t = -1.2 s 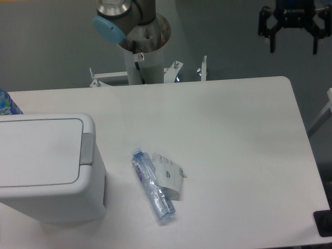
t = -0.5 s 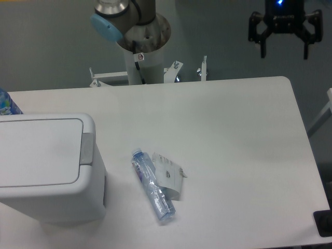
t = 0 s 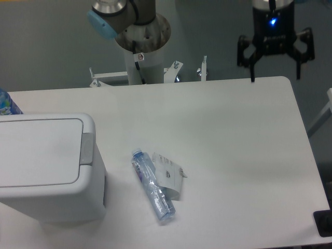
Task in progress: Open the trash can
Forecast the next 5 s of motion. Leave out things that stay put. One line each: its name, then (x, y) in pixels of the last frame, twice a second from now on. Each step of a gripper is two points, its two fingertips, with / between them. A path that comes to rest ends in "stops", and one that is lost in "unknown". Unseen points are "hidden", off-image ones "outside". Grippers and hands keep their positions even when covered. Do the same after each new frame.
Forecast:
gripper: (295, 76)/(254, 78) (259, 106)/(217, 113) (201, 111)/(159, 116) (156, 130)/(114, 131) (145, 143)/(106, 145) (139, 147)/(100, 149) (133, 150)/(94, 152) (130, 151)/(91, 153) (129, 152)/(90, 153) stops

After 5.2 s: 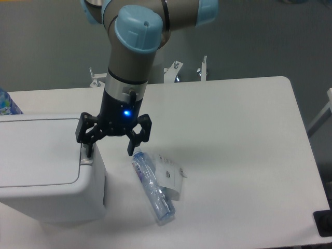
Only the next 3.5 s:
white trash can lid: (38, 152) (38, 152) (38, 152) (18, 152) (2, 151) stops
gripper: (128, 153)/(90, 154) (128, 153)/(90, 154) (128, 153)/(90, 154) (128, 153)/(90, 155) (128, 153)/(90, 155) (129, 151)/(87, 151) (190, 136)/(147, 142) (231, 122)/(189, 134)

